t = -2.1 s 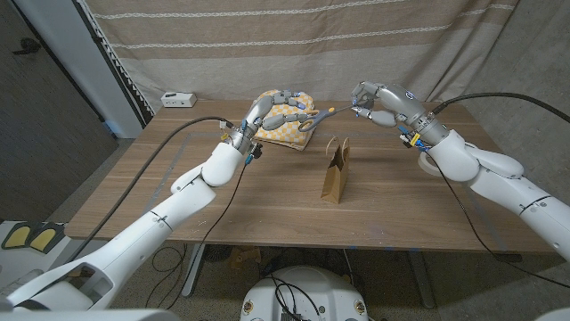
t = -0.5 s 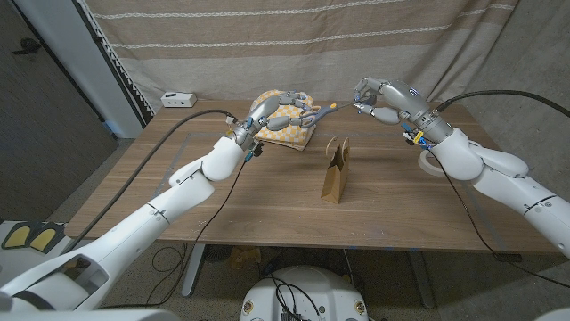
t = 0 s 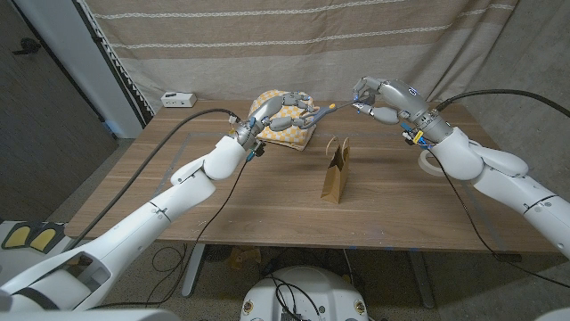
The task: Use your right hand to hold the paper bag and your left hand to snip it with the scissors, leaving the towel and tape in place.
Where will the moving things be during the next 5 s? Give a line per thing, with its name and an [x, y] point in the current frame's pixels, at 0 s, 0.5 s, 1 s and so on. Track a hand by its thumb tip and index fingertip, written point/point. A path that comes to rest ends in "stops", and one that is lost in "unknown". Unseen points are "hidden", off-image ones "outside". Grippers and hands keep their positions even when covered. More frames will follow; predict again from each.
right robot hand: [353, 103]/[355, 97] [352, 102]/[355, 96] [352, 100]/[354, 94] [351, 98]/[354, 92] [351, 98]/[354, 92] [351, 97]/[355, 91] [350, 97]/[354, 90] [349, 97]/[353, 89] [346, 101]/[351, 86] [348, 98]/[351, 71] [357, 85]/[363, 55]

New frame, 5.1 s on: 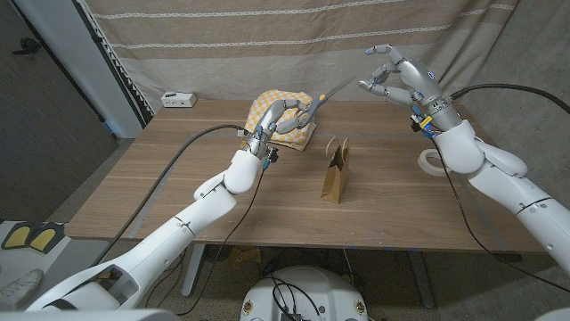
grey and yellow scissors: [321, 101] [308, 93] [304, 93] [299, 91] [297, 92] [301, 94] [303, 93] [294, 87] [289, 85] [291, 84] [294, 86]
left robot hand: [307, 117]/[307, 109] [298, 113]/[298, 106] [294, 113]/[295, 106] [292, 114]/[293, 108] [291, 115]/[293, 109] [296, 116]/[299, 111] [298, 114]/[305, 110] [292, 106]/[302, 105] [287, 101]/[299, 101] [289, 99]/[300, 98] [292, 102]/[302, 100]
right robot hand: [359, 82]/[366, 52] [366, 75]/[374, 47] [370, 70]/[378, 51] [378, 64]/[383, 60] [382, 62]/[382, 61] stops

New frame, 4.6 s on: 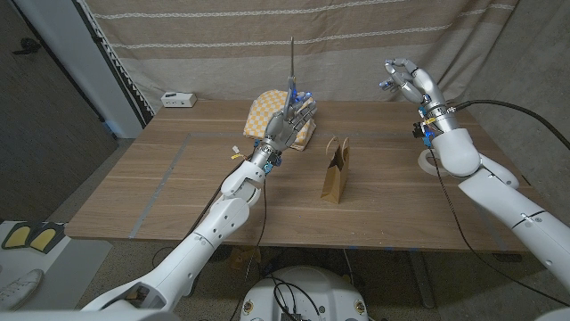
grey and yellow scissors: [292, 84] [294, 87] [296, 90] [296, 91] [298, 93] [299, 95] [299, 96] [295, 98] [290, 102] [283, 101] [273, 104]
left robot hand: [289, 99]/[300, 97] [293, 103]/[303, 101] [297, 106]/[305, 104] [297, 107]/[306, 104] [299, 108]/[307, 105] [302, 110]/[310, 108] [307, 111]/[312, 111] [310, 109]/[309, 121] [304, 109]/[301, 127] [296, 106]/[295, 126] [284, 98]/[297, 121]

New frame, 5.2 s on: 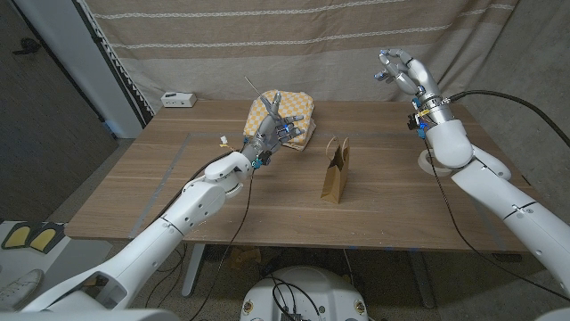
grey and yellow scissors: [269, 106] [272, 106] [275, 106] [277, 106] [279, 109] [281, 112] [280, 118] [277, 123] [273, 126] [270, 128] [265, 131]
left robot hand: [279, 94]/[301, 118] [284, 91]/[307, 119] [288, 92]/[305, 123] [289, 93]/[298, 126] [291, 96]/[296, 129] [293, 99]/[294, 132] [292, 104]/[291, 138] [289, 107]/[288, 142] [285, 111]/[284, 146] [282, 114]/[281, 152] [277, 118]/[276, 156]
right robot hand: [380, 55]/[381, 52] [382, 54]/[382, 52] [386, 51]/[387, 50] [389, 50]/[391, 48] [395, 45]/[397, 44] [401, 41]/[403, 39] [404, 43]/[406, 40] [403, 48]/[405, 44] [398, 56]/[400, 51] [385, 74]/[388, 59] [376, 88]/[382, 63]

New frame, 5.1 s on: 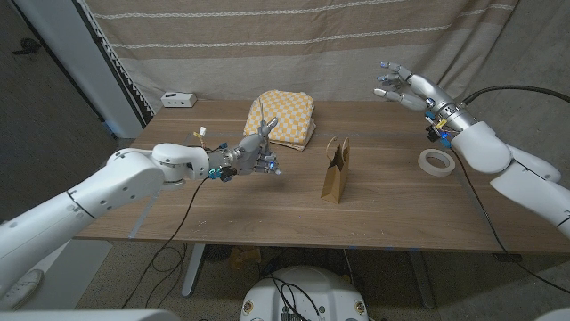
grey and yellow scissors: [264, 132] [257, 136] [258, 138] [262, 141] [265, 148] stops
left robot hand: [276, 119]/[274, 157] [271, 123]/[268, 160] [273, 126]/[267, 163] [277, 130]/[269, 166] [281, 138]/[270, 173] [284, 143]/[271, 177] [285, 145]/[271, 179] [284, 147]/[271, 180] [283, 147]/[270, 180] stops
right robot hand: [374, 91]/[380, 64] [373, 99]/[379, 69] [373, 106]/[381, 72] [375, 116]/[386, 76] [374, 125]/[385, 80] [373, 132]/[383, 85] [372, 137]/[382, 88] [368, 142]/[378, 92] [362, 146]/[372, 96] [356, 147]/[367, 97] [349, 147]/[360, 97]

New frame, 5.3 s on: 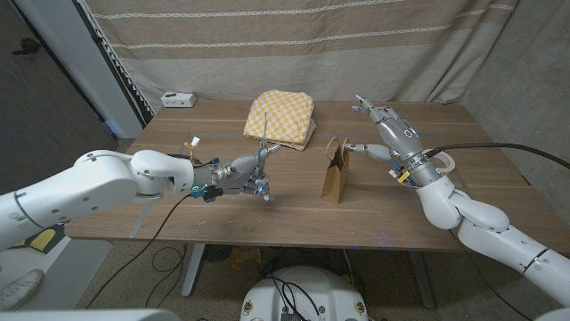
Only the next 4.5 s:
brown paper bag: [336, 175] [336, 176] [335, 177] [335, 178] [336, 182] [339, 184] [344, 185] [349, 182] [352, 166] [355, 150]
right robot hand: [345, 146]/[356, 96] [336, 144]/[344, 103] [334, 144]/[336, 111] [334, 148]/[331, 118] [335, 150]/[327, 128] [338, 149]/[330, 131] [343, 144]/[337, 130] [349, 138]/[344, 125] [355, 121]/[351, 107] [361, 104]/[358, 90]

